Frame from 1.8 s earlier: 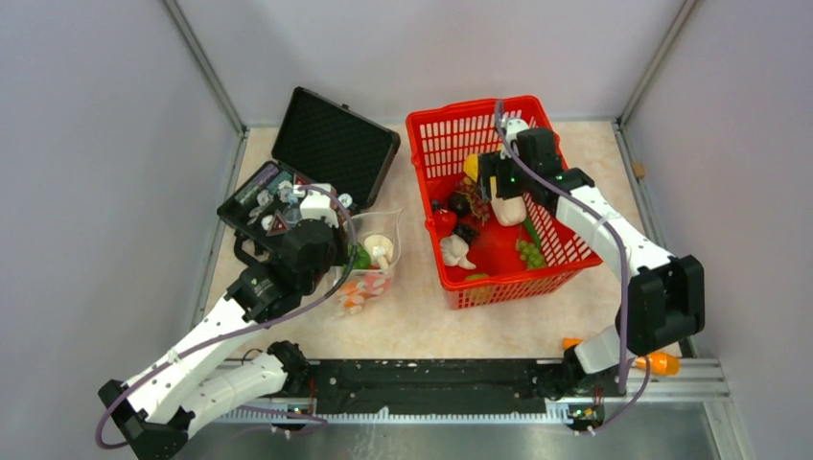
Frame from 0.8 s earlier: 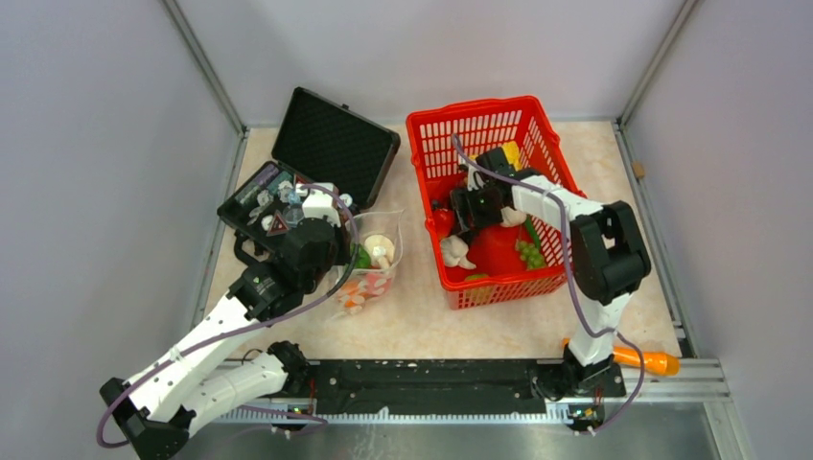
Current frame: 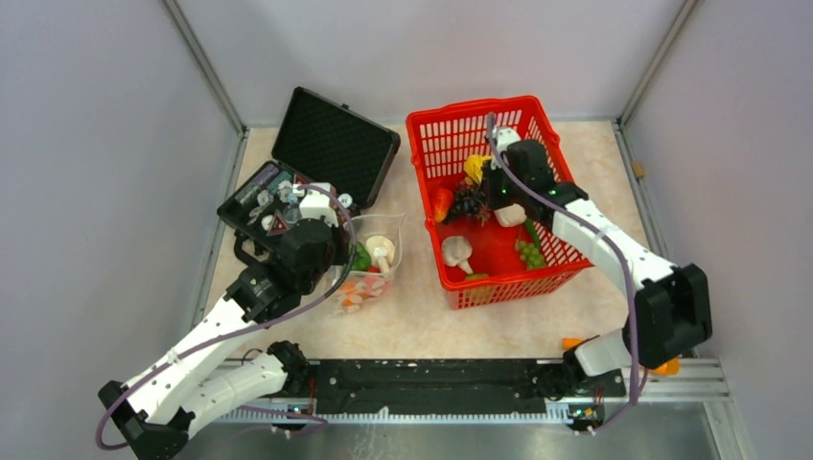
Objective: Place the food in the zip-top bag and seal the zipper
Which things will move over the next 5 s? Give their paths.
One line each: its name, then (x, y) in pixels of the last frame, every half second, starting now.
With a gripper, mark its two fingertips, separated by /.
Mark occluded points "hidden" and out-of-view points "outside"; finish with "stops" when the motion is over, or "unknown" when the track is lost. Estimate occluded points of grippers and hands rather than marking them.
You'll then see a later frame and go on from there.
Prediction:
dark purple grape bunch: (466, 205) (478, 195) (489, 176) (446, 203) (408, 223) (388, 231) (380, 250) (376, 259) stops
red-orange pear: (442, 203) (447, 218) (448, 220) (448, 220) (448, 220) (448, 220) (448, 220) hidden (448, 220) stops
robot's right gripper: (477, 195)/(478, 195) (499, 186)/(500, 186) (510, 169)/(511, 169) (471, 183)/(471, 182) (429, 201)/(430, 201) (380, 212)/(380, 212) (373, 238)/(373, 237) (368, 242)/(368, 240) (373, 247)/(381, 227) (453, 171)/(480, 161) (466, 224)/(484, 220)

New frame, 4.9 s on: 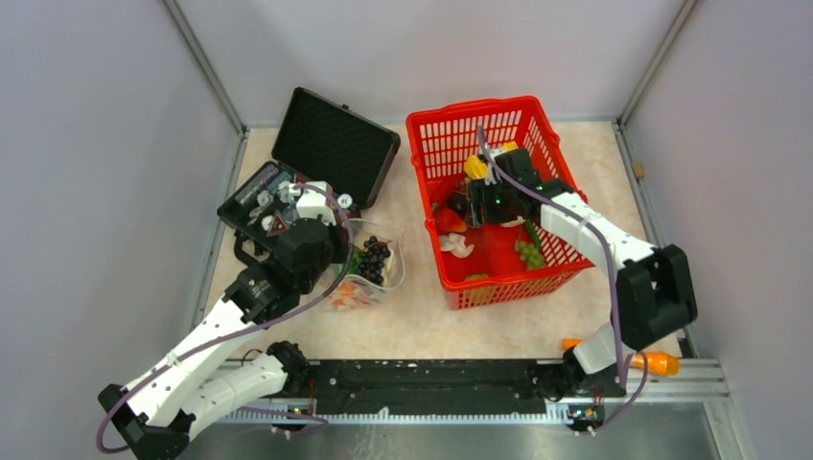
white garlic bulb: (456, 245) (456, 245) (455, 244) (459, 233) (466, 215) (472, 196) (445, 192) (392, 223) (375, 249) stops
robot's right gripper: (467, 221)/(486, 217) (458, 235)/(475, 231) (457, 248)/(470, 243) (460, 247)/(461, 246) (471, 230)/(472, 230) (482, 209)/(483, 208) (463, 196)/(464, 195) (395, 236)/(395, 235) (389, 253)/(389, 253) (393, 248)/(393, 248) (384, 255)/(384, 254)

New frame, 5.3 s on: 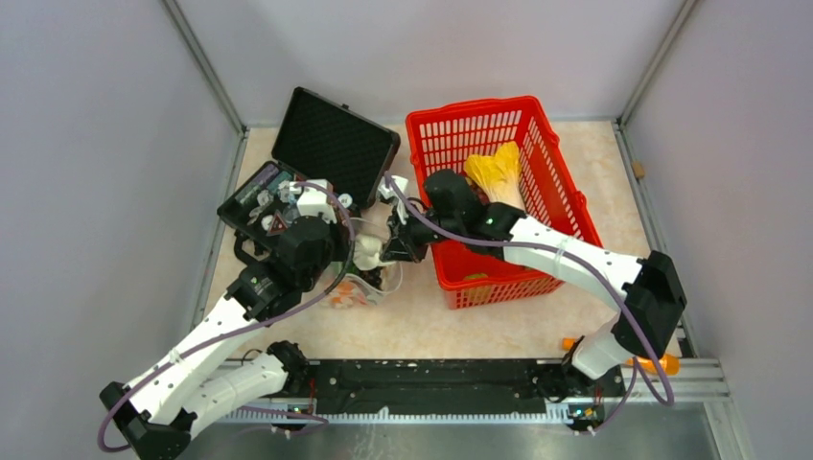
white garlic bulb: (368, 253) (360, 266) (349, 283) (342, 286) stops
red-orange pear: hidden hidden hidden hidden (492, 258) (492, 258) (492, 258) (495, 259) hidden hidden (451, 201)
robot's left gripper: (349, 229)/(349, 229) (344, 228)/(344, 228) (338, 227)/(338, 227) stops
robot's right gripper: (381, 256)/(381, 255) (374, 250)/(375, 248) (361, 275)/(367, 252) (417, 199)/(443, 180) (475, 211)/(506, 204) (471, 248)/(498, 237) (476, 259)/(502, 247) (483, 263)/(505, 252) (486, 265)/(502, 257) (489, 212)/(508, 205) (449, 208)/(460, 195)

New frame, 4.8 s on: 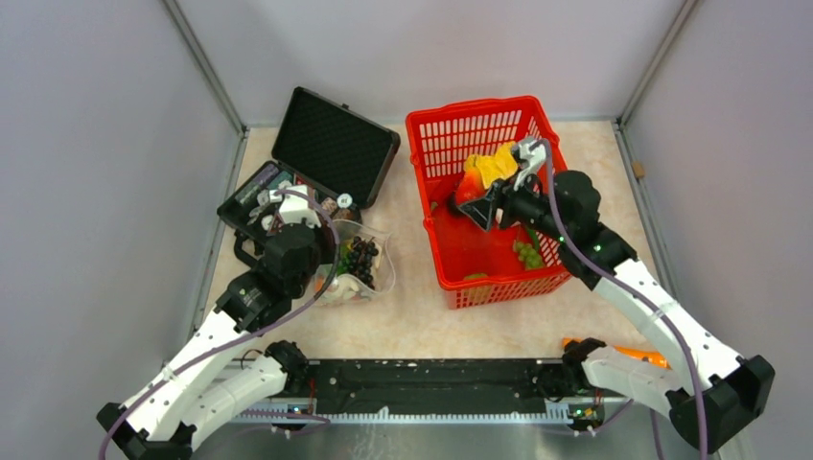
red-orange pear: (470, 189) (413, 225) (375, 259) (360, 252) (367, 275) (367, 277) (367, 277) (367, 277) (367, 278) stops
red plastic basket: (497, 202) (497, 202) (497, 202) (497, 202) (497, 202) (497, 202) (506, 200) (525, 197) stops
yellow-white napa cabbage: (499, 182) (499, 182) (499, 182) (499, 182) (499, 182) (499, 182) (506, 180) (520, 177) stops
robot's left gripper: (334, 230)/(334, 230) (336, 230)/(336, 230) (336, 230)/(336, 230) (336, 230)/(336, 230) (336, 230)/(336, 230) (334, 230)/(334, 230) (332, 231)/(332, 231) (333, 232)/(333, 232) (336, 234)/(336, 234) (340, 238)/(340, 238) (350, 246)/(350, 246)
robot's right gripper: (463, 202)/(478, 193) (413, 244)/(419, 227) (382, 276)/(385, 258) (368, 269)/(373, 250) (374, 264)/(385, 238) (390, 223)/(402, 212) (405, 207)/(420, 198) (424, 209)/(441, 196) (399, 232)/(410, 203) (409, 255)/(404, 221) (397, 247)/(393, 236)

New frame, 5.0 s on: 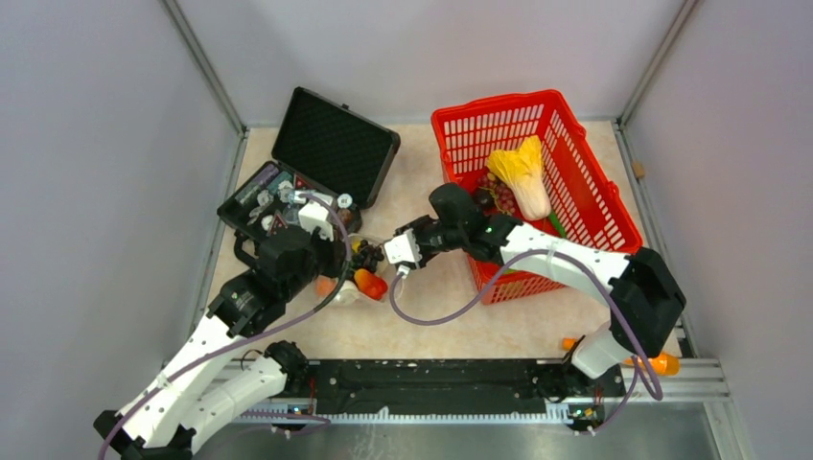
dark purple grape bunch: (367, 257) (369, 254) (405, 253) (401, 246) (401, 242) stops
white garlic bulb: (346, 294) (346, 292) (372, 286) (386, 286) (386, 278) (387, 273) stops
red-orange pear: (371, 283) (368, 280) (383, 264) (376, 264) (376, 257) stops
clear zip-top bag: (354, 271) (358, 266) (393, 254) (395, 251) (394, 245) stops
robot's left gripper: (349, 245)/(349, 245) (338, 239)/(354, 243) (308, 220)/(348, 231) (320, 233)/(357, 250) (333, 231)/(367, 253) (308, 231)/(346, 241) (327, 242)/(361, 255) (340, 240)/(359, 248) (360, 241)/(370, 249) (363, 243)/(363, 243) (365, 243)/(365, 243)
robot's right gripper: (398, 248)/(394, 236) (394, 236)/(394, 235) (405, 221)/(405, 220) (418, 217)/(418, 217) (418, 206)/(418, 206) (419, 201)/(419, 201) (418, 200)/(419, 199) (419, 201)/(419, 201) (419, 202)/(419, 201) (414, 205)/(418, 190) (398, 222)/(396, 192)

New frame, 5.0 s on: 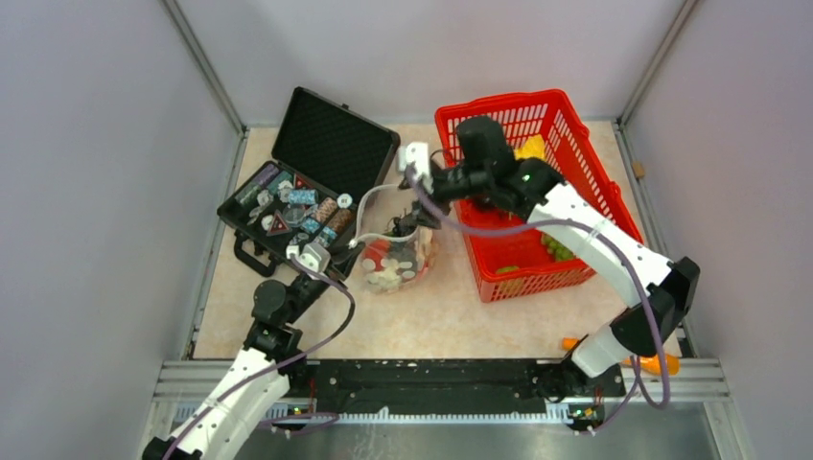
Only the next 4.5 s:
robot's left gripper: (365, 243)/(365, 243) (368, 245)/(368, 245) (370, 246)/(370, 246) (370, 246)/(370, 246) (370, 247)/(370, 247) (370, 242)/(383, 257) (374, 236)/(383, 246) (379, 239)/(379, 239) (370, 235)/(370, 235) (368, 235)/(368, 235)
robot's right gripper: (399, 220)/(398, 190) (372, 251)/(366, 232) (358, 250)/(350, 232) (359, 251)/(356, 244) (359, 246)/(359, 245) (363, 243)/(363, 242) (358, 241)/(357, 240) (359, 240)/(359, 239) (362, 233)/(361, 232) (375, 232)/(375, 231)

